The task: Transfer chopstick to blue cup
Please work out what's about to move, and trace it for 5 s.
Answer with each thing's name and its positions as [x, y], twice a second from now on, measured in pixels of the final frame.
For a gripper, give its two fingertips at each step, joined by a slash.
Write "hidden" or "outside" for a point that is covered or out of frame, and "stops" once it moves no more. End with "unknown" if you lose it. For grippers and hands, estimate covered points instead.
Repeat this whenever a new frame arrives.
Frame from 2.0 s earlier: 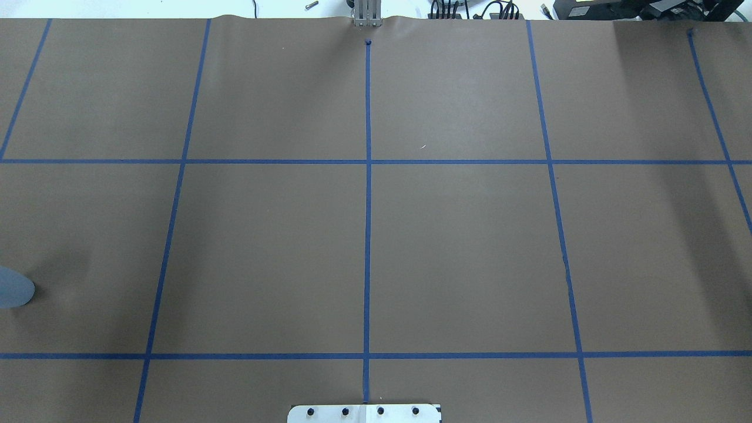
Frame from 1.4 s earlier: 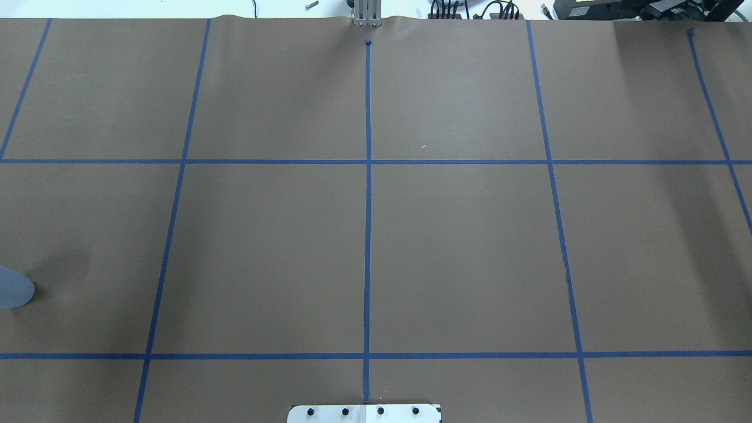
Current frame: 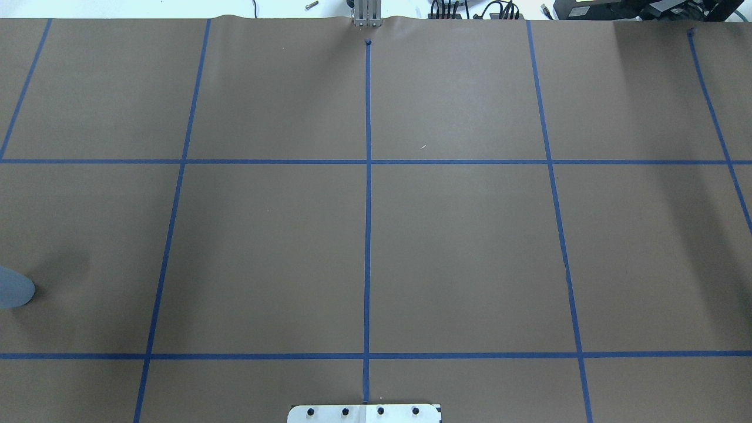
light blue cup: [9, 287] [9, 287] [9, 287] [9, 287] [9, 287] [9, 287] [9, 287] [14, 277] [37, 245] [133, 182] [238, 152]
robot's left gripper: outside outside outside outside outside outside outside outside outside/[1, 252] [100, 164]/[103, 164] [235, 158]/[237, 158]

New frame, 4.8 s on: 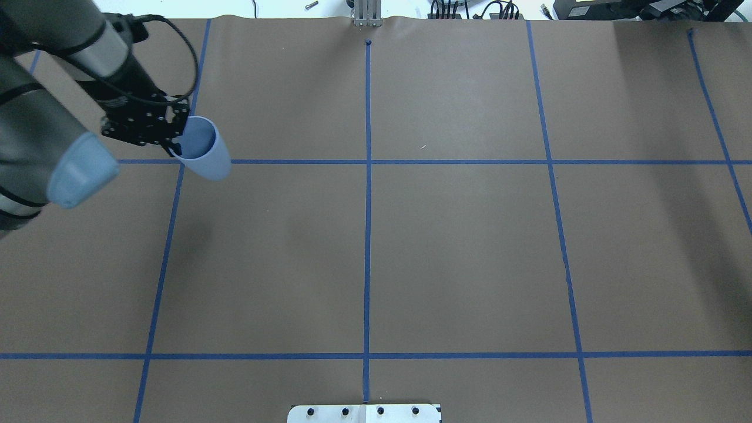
light blue cup: [202, 148] [276, 156] [348, 164] [361, 179] stops
robot's left gripper: [174, 151]/[176, 151] [285, 160]/[287, 159] [330, 169]/[332, 169] [344, 184]/[345, 183] [342, 187]/[362, 180] [308, 154]/[352, 138] [275, 139]/[320, 124] [260, 132]/[306, 116] [249, 125]/[295, 109] [243, 119]/[289, 102] [232, 117]/[282, 101]

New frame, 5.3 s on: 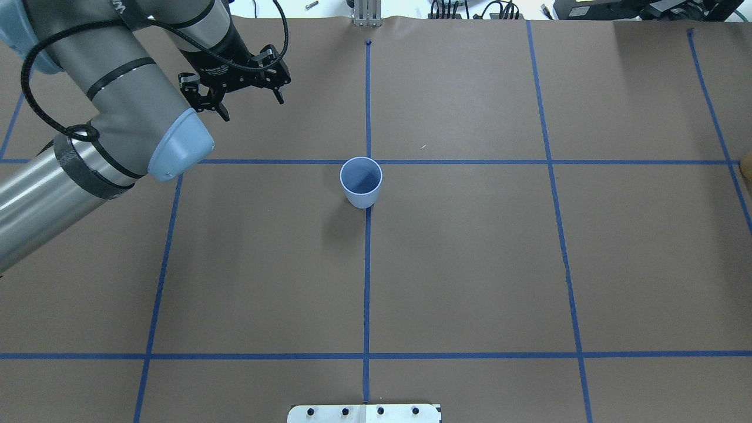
pink chopstick: hidden hidden hidden hidden hidden [637, 33] [484, 107] [410, 166] [382, 173] [374, 182] [371, 186]
robot's left gripper: [231, 116]/[280, 101] [230, 114]/[280, 98] [231, 113]/[281, 98] [229, 114]/[279, 98] [195, 112]/[247, 99] [111, 91]/[164, 83] [68, 91]/[120, 84] [62, 92]/[114, 86] [55, 91]/[107, 86] [48, 88]/[100, 82] [44, 90]/[97, 85]
robot's right gripper: outside outside outside outside outside [656, 36]/[662, 40] [476, 108]/[482, 112] [410, 174]/[415, 177] [376, 183]/[382, 186] [372, 194]/[378, 197] [369, 194]/[374, 196]

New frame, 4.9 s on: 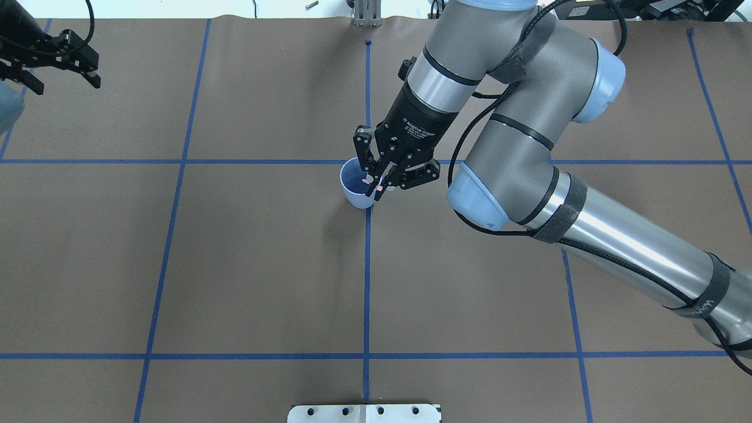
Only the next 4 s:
robot's left gripper: [44, 89]/[97, 84] [43, 91]/[96, 86] [43, 90]/[96, 85] [22, 83]/[75, 82] outside outside outside outside outside
robot's right gripper: [370, 195]/[375, 197] [360, 182]/[379, 191] [368, 138]/[414, 157] [515, 99]/[559, 104] [704, 124]/[743, 113] outside outside outside outside

